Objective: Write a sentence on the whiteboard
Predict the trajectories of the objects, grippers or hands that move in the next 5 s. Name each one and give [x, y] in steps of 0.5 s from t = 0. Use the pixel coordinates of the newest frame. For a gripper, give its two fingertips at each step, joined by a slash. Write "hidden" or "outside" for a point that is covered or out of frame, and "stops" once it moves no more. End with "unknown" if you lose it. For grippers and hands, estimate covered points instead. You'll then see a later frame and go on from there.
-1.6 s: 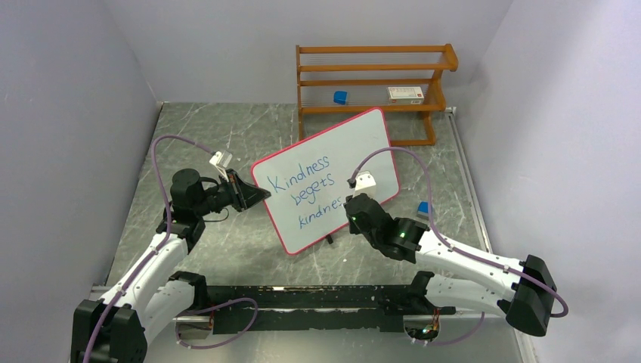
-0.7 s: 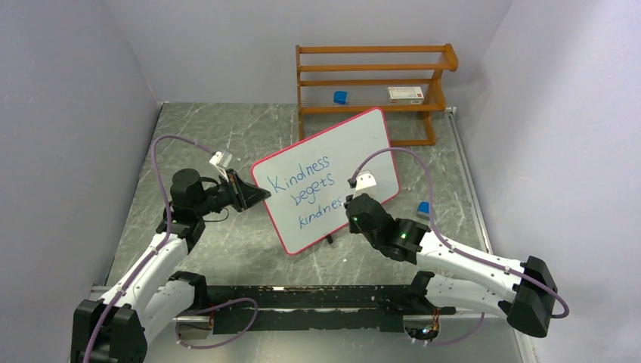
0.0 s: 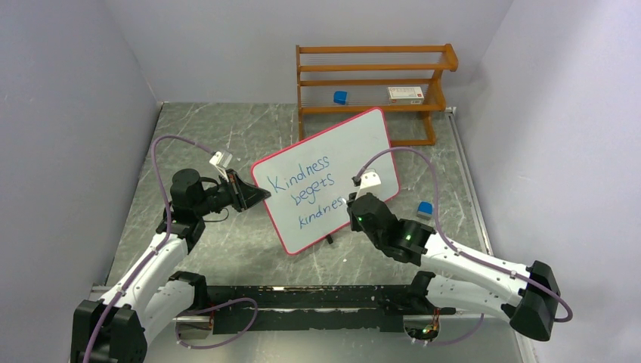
white marker pen: [352, 208] [352, 206] [352, 204] [352, 204] [352, 204] [353, 204] [356, 204] [358, 204] [358, 203] [362, 203] [369, 198]
robot's right gripper: [350, 207]/[352, 207] [352, 206]/[354, 206] [352, 205]/[354, 204] [350, 205]/[352, 205] [350, 208]/[353, 207] [354, 211]/[356, 210] [351, 212]/[354, 211] [357, 207]/[359, 207] [357, 206]/[359, 206] [357, 205]/[359, 205] [366, 196]/[368, 196]

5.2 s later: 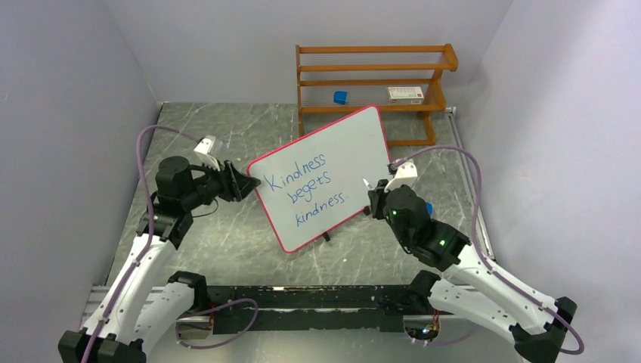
white marker pen: [373, 194] [385, 184] [388, 183] [389, 184] [389, 185] [389, 185] [387, 185] [378, 186] [361, 187] [337, 185] [318, 185]
robot's left gripper: [248, 177]/[259, 180] [209, 169]/[234, 169] [196, 183]/[220, 180] [204, 191]/[222, 190] [203, 199]/[215, 198] [208, 201]/[216, 200] [214, 201]/[215, 201] [212, 177]/[213, 177] [211, 145]/[213, 145] [248, 165]/[249, 166] [263, 180]/[264, 181]
robot's right gripper: [371, 191]/[374, 190] [385, 184]/[388, 184] [388, 184]/[391, 184] [389, 185]/[392, 185] [389, 185]/[392, 185] [389, 185]/[391, 185] [388, 185]/[391, 185] [378, 188]/[380, 187] [365, 188]/[367, 187] [336, 185]/[338, 184] [320, 186]/[321, 185]

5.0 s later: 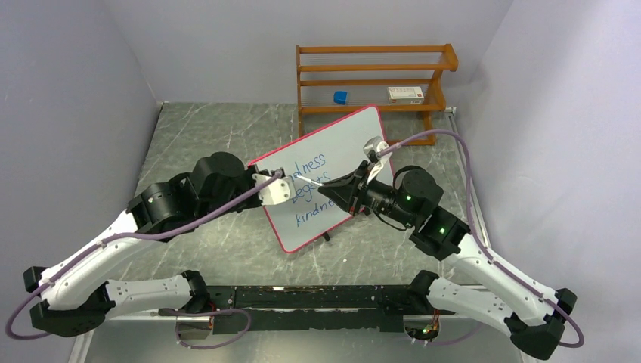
white marker pen: [317, 185] [308, 190] [306, 193] [306, 194] [306, 194] [307, 194] [310, 192] [320, 190] [333, 185] [334, 177] [333, 176]
robot's left gripper: [263, 180]/[263, 181] [270, 186]/[271, 187] [270, 185]/[270, 186] [271, 186]/[271, 187] [272, 187]/[272, 189] [279, 190]/[279, 191] [283, 189]/[283, 191] [292, 168]/[292, 196] [266, 139]/[300, 159] [290, 151]/[313, 151] [306, 152]/[317, 147]
robot's right gripper: [320, 186]/[322, 184] [310, 192]/[311, 191] [309, 194]/[310, 192] [309, 194]/[310, 192] [309, 194]/[310, 192] [306, 195]/[307, 193] [308, 195]/[309, 193] [313, 190]/[314, 188] [322, 179]/[323, 177] [328, 172]/[330, 170] [329, 171]/[331, 169]

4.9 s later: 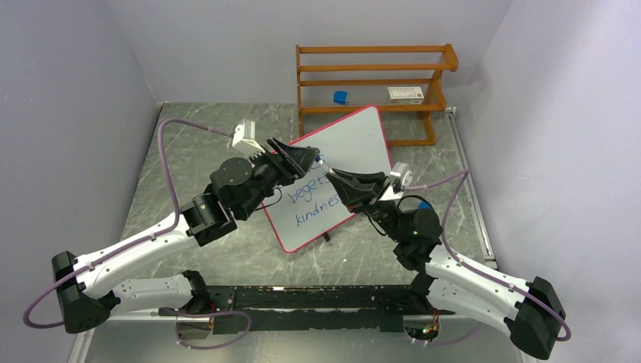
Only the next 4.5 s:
white marker pen: [334, 176] [333, 175] [331, 172] [329, 170] [334, 156] [403, 150] [413, 193] [403, 207] stops
blue marker cap: [317, 156] [317, 157] [316, 155] [313, 153] [321, 139] [401, 135] [417, 175] hidden [405, 193] [405, 193]
robot's left gripper: [305, 153]/[317, 148] [315, 146]/[316, 146] [318, 147]/[318, 147] [315, 144]/[316, 143] [288, 131]/[298, 129] [221, 140]/[249, 132] [184, 169]/[217, 160] [172, 174]/[206, 165] [167, 179]/[202, 171] [155, 188]/[190, 180]
robot's right gripper: [329, 171]/[331, 169] [329, 172]/[330, 170] [328, 171]/[330, 169] [325, 166]/[327, 164] [334, 156]/[336, 155] [402, 148]/[404, 149] [414, 189]/[416, 190] [408, 200]/[413, 206] [413, 180]/[431, 202] [433, 170]/[460, 186]

